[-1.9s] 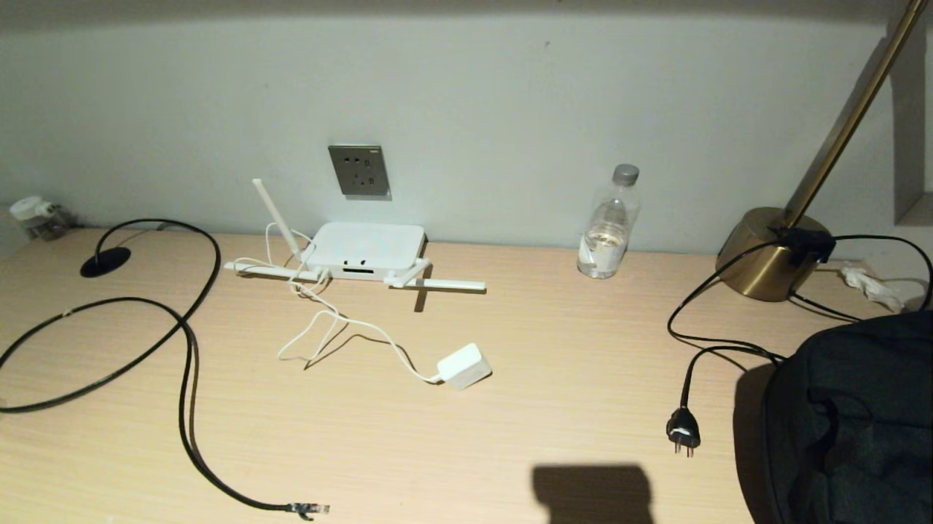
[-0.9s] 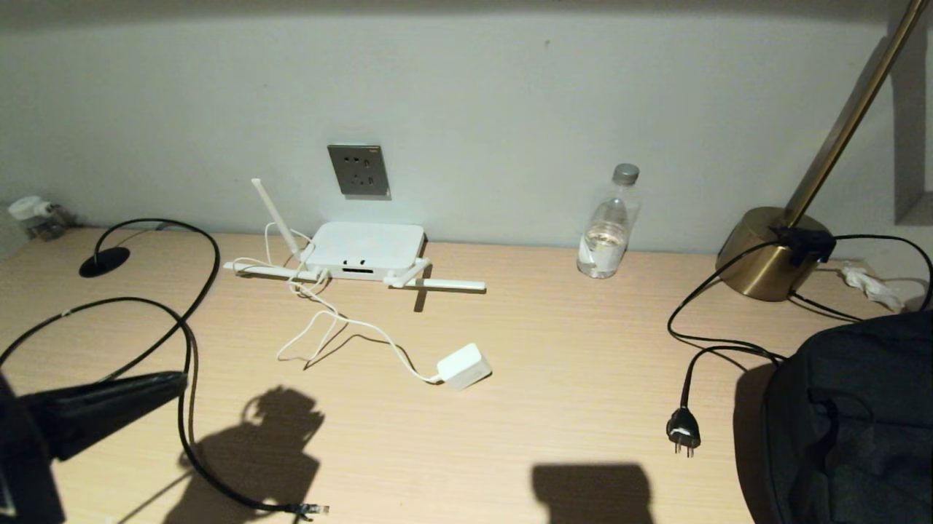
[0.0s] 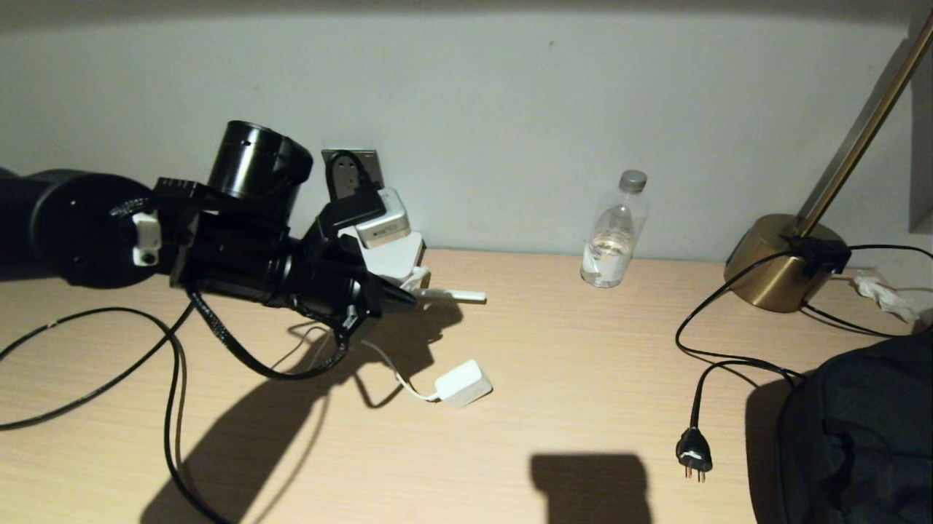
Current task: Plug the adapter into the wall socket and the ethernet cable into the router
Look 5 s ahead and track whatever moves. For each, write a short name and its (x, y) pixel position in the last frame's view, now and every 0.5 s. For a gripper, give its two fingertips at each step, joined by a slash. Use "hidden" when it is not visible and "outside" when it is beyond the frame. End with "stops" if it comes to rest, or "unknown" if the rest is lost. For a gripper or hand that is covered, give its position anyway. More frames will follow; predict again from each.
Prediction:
white power adapter: (464, 384) (464, 384) (464, 384) (464, 380) (464, 360) stops
robot's left gripper: (420, 299)/(421, 301) (433, 337)/(434, 339) (424, 345)/(425, 348) (424, 393)/(425, 396) (426, 409)/(427, 412) (416, 369)/(416, 372) (451, 335)/(458, 354) (463, 321)/(480, 381) (467, 314)/(483, 385) (469, 321)/(489, 394) (466, 323)/(490, 393)

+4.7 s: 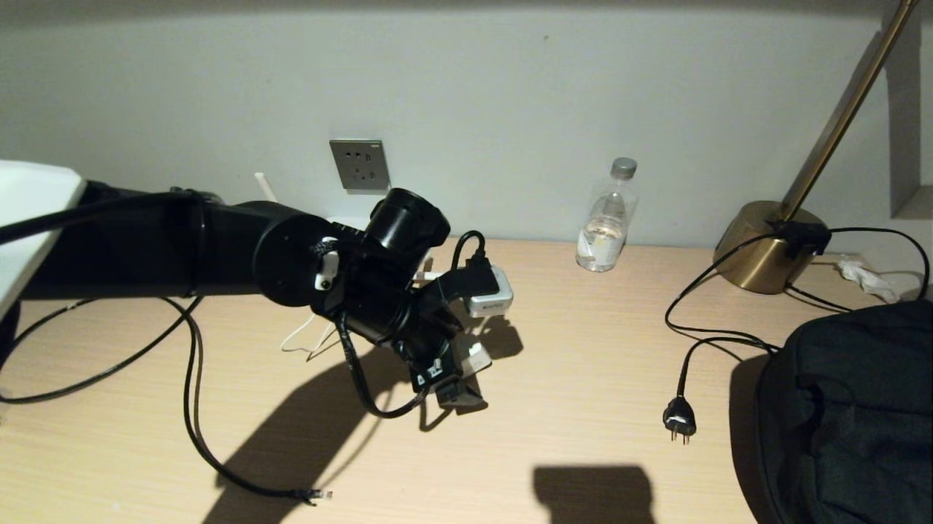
white power adapter: (464, 357) (464, 357) (464, 357) (464, 357) (464, 357) (464, 357) (464, 357) (463, 355) (460, 348) (419, 321) (362, 277)
robot's left gripper: (468, 324)/(489, 396) (468, 320)/(492, 390) (470, 315)/(494, 382) (470, 315)/(493, 380) (470, 317)/(494, 382) (471, 318)/(495, 384) (471, 316)/(495, 383) (475, 329)/(488, 367) (476, 339)/(482, 356) (457, 297)/(469, 311) (347, 281)/(364, 288)

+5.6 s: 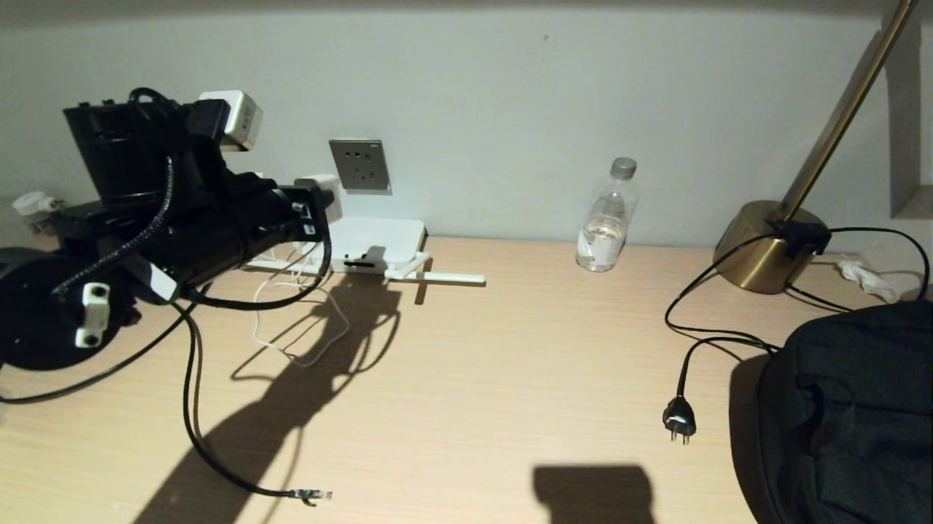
white power adapter: (319, 198) (299, 173) (315, 185) (324, 192) (325, 200) (327, 199) (333, 189) (341, 182) (346, 179) stops
robot's left gripper: (306, 186)/(327, 188) (293, 159)/(312, 160) (315, 175)/(333, 175) (324, 185)/(342, 186) (325, 189)/(343, 191) (328, 189)/(345, 190) (333, 177)/(351, 178) (344, 172)/(360, 173) (350, 168)/(366, 169) stops

